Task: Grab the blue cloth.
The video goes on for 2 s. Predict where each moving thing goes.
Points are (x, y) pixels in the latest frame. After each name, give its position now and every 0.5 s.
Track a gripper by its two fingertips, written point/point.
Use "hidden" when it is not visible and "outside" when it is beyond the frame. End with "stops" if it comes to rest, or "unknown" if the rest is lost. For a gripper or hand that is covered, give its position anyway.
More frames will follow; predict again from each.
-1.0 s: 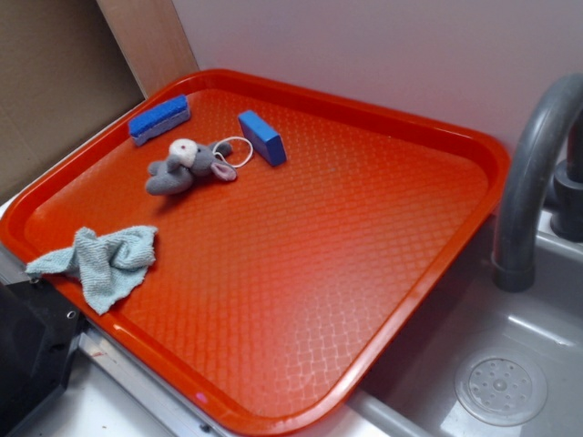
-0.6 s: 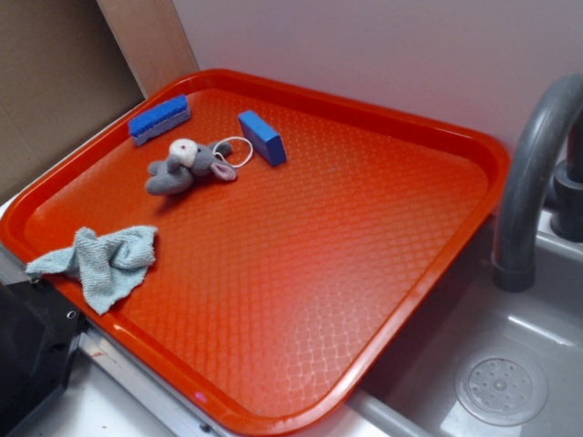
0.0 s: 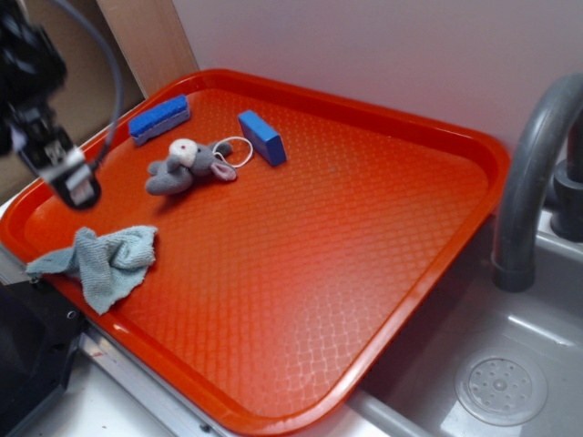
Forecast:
light blue cloth: (100, 264) (100, 264) (101, 261) (102, 221) (75, 84)
robot's right gripper: (54, 147)/(87, 169) (91, 238)/(127, 266) (105, 248)/(129, 269) (105, 246)/(117, 256) (75, 90)/(93, 94)

